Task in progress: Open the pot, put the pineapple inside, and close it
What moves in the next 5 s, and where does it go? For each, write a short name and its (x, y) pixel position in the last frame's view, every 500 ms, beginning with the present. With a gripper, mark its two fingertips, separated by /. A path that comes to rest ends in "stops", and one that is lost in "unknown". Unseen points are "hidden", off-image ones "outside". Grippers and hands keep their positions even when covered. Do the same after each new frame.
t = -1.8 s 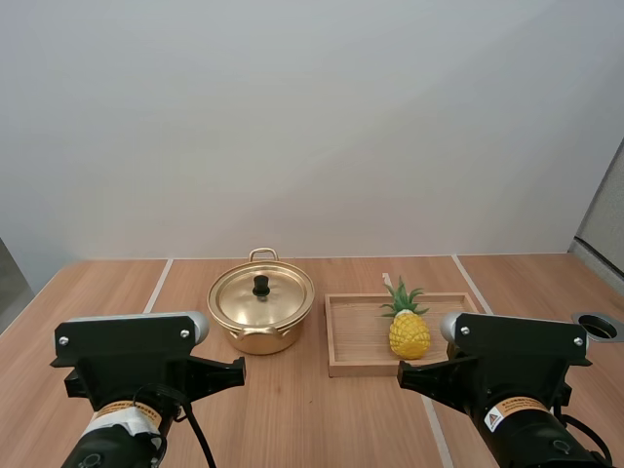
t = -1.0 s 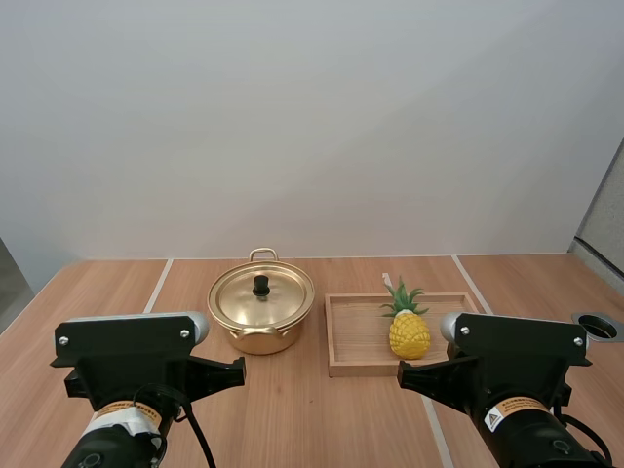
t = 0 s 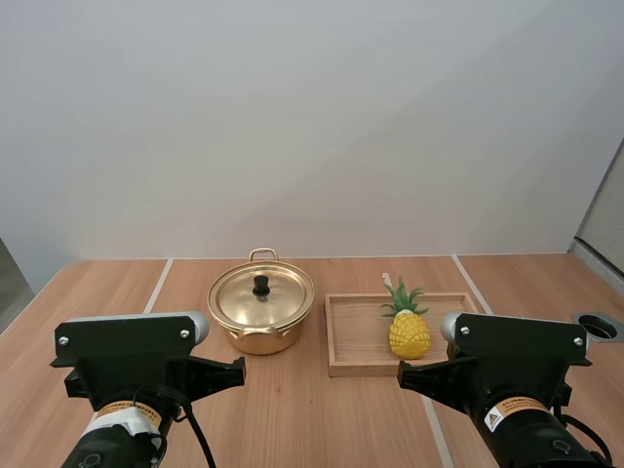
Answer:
robot's left gripper: (184, 332)/(184, 332) (184, 332)/(184, 332) (184, 332)/(184, 332) (177, 281)/(177, 281) (146, 193)/(146, 193) (99, 100)/(99, 100) outside outside outside outside outside
robot's right gripper: (456, 344)/(456, 344) (456, 344)/(456, 344) (456, 344)/(456, 344) (468, 276)/(468, 276) (494, 195)/(494, 195) (550, 98)/(550, 98) outside outside outside outside outside

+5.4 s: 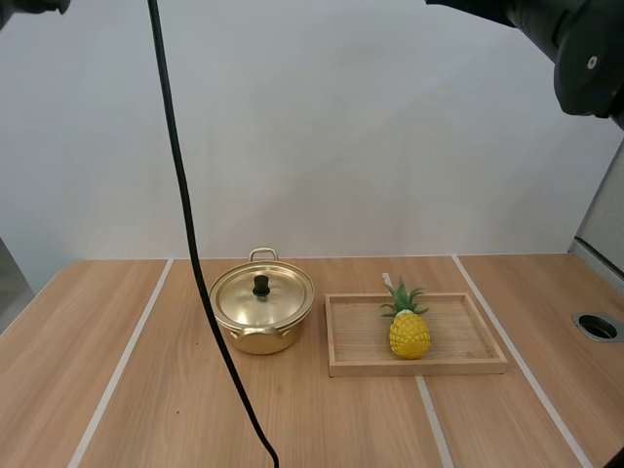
robot's left gripper: outside outside (186, 80)/(242, 88) (220, 148)/(269, 150) (236, 201)/(280, 201) (237, 257)/(279, 258) (241, 259)/(282, 261) (244, 273)/(283, 275) (243, 277)/(281, 280) (243, 278)/(281, 280) (256, 283)/(274, 284)
robot's right gripper: outside outside (487, 3)/(487, 3) (480, 34)/(480, 34) (474, 59)/(474, 59) (467, 93)/(467, 93) (467, 95)/(467, 95) (465, 102)/(465, 102) (465, 104)/(465, 104) (467, 93)/(467, 93) (466, 92)/(466, 92)

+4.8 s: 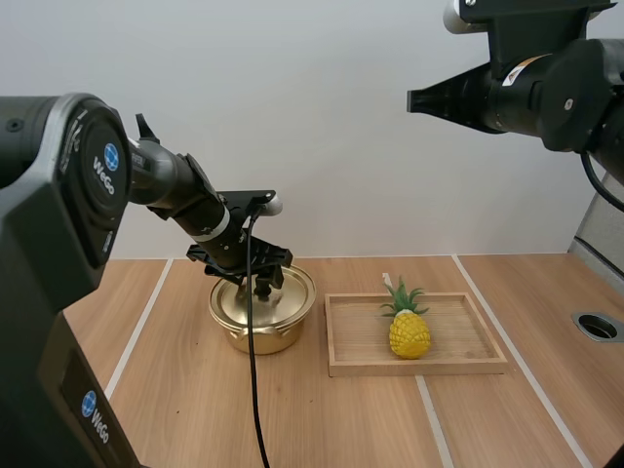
gold pot lid with black knob: (262, 293) (263, 293) (258, 250) (243, 132) (203, 21) hidden hidden hidden hidden hidden hidden
robot's left gripper: (244, 278)/(281, 281) (257, 285)/(275, 285) (255, 250)/(271, 250) (234, 107)/(253, 111) outside outside outside stops
robot's right gripper: (466, 92)/(466, 92) (467, 92)/(467, 92) (467, 92)/(467, 92) (465, 96)/(465, 96) (462, 103)/(462, 103) (459, 109)/(459, 109) (459, 109)/(459, 109) (456, 109)/(456, 109) (446, 122)/(446, 122) (420, 145)/(448, 143) (409, 144)/(461, 139)

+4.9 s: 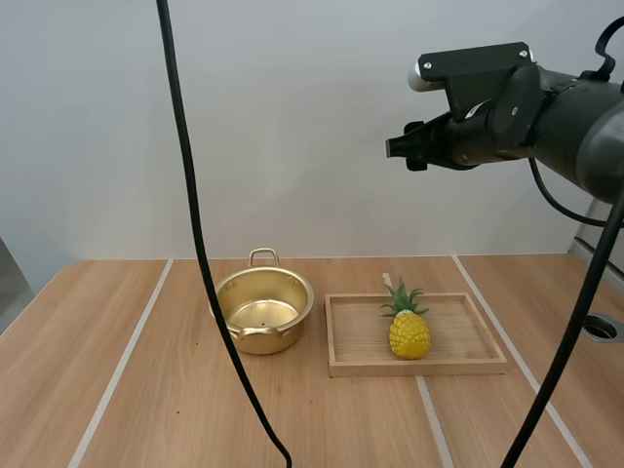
robot's right gripper: (408, 145)/(460, 140) (397, 167)/(448, 164) (382, 230)/(429, 228) (379, 305)/(426, 302) (388, 326)/(434, 320) (389, 321)/(435, 314) (390, 318)/(434, 311) (387, 333)/(430, 326) (386, 343)/(427, 336) (386, 342)/(426, 333) (387, 338)/(423, 329)

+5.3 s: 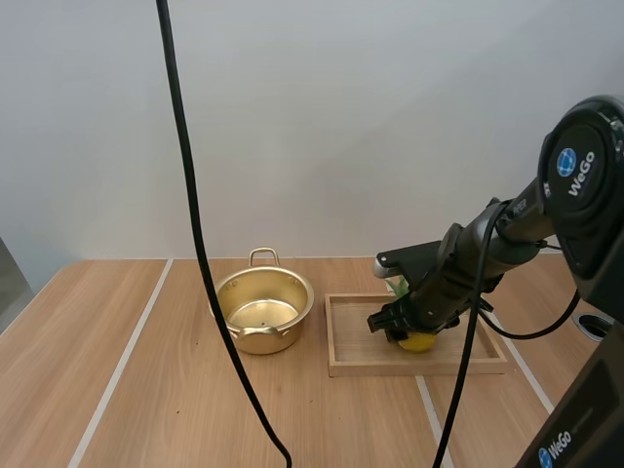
toy pineapple: (412, 318) (417, 210) (413, 154) (378, 163) (338, 196) (297, 228) (263, 262) (265, 285) (265, 293) (261, 297) (260, 297)
robot's right gripper: (388, 331)/(423, 323) (390, 211)/(430, 203) (386, 155)/(430, 151) (347, 168)/(386, 161) (312, 210)/(341, 199) (257, 247)/(284, 230) (245, 285)/(271, 267) (247, 305)/(273, 289) (246, 309)/(272, 297) (234, 314)/(262, 300) (239, 312)/(267, 299)

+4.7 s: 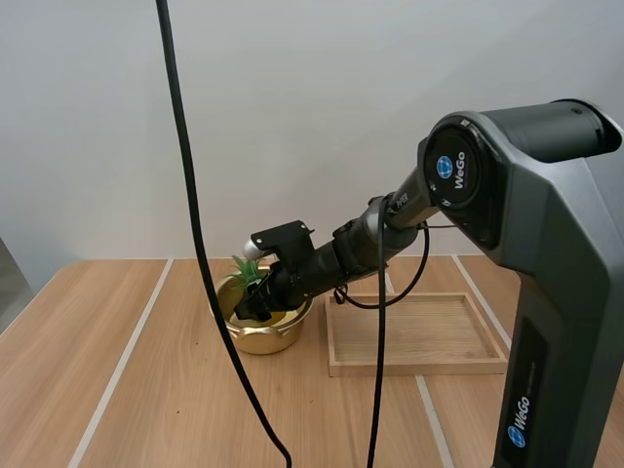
robot's right gripper: (239, 313)/(267, 299) (239, 312)/(267, 299) (241, 310)/(273, 295) (242, 305)/(275, 290) (238, 260)/(273, 244) (251, 215)/(276, 204) (336, 144)/(336, 144) (426, 70)/(426, 70) (456, 49)/(456, 49) (467, 51)/(467, 51) (467, 51)/(467, 51)

